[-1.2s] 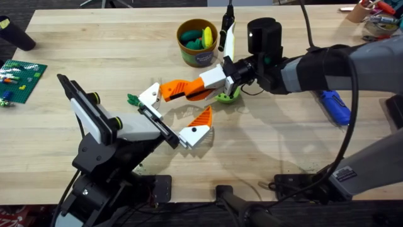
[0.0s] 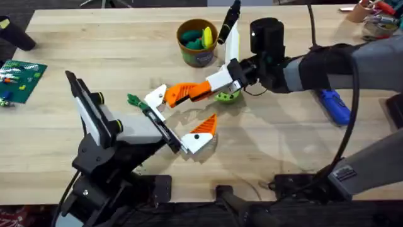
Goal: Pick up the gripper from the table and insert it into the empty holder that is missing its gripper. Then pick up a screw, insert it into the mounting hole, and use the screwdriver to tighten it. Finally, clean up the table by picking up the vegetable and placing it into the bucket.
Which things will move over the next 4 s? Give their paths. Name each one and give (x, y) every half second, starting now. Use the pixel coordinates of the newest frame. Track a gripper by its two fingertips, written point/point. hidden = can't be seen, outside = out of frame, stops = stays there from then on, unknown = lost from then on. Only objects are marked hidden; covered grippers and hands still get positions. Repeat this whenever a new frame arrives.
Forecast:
orange gripper finger piece: (180, 93) (177, 94) (175, 96) (173, 97) (172, 95) (169, 94) (170, 95) (175, 98) (180, 101)
left gripper: (166, 89)/(216, 113) (166, 89)/(216, 113) (166, 89)/(215, 113) (166, 89)/(215, 113) (165, 89)/(214, 112) (162, 88)/(212, 108) (163, 89)/(213, 110) (167, 95)/(217, 118) (171, 101)/(222, 127)
right gripper: (188, 94)/(190, 99) (184, 96)/(186, 101) (180, 97)/(183, 102) (176, 98)/(179, 103) (173, 95)/(176, 101) (169, 93)/(173, 99) (168, 94)/(172, 100) (165, 97)/(173, 103) (162, 100)/(174, 107)

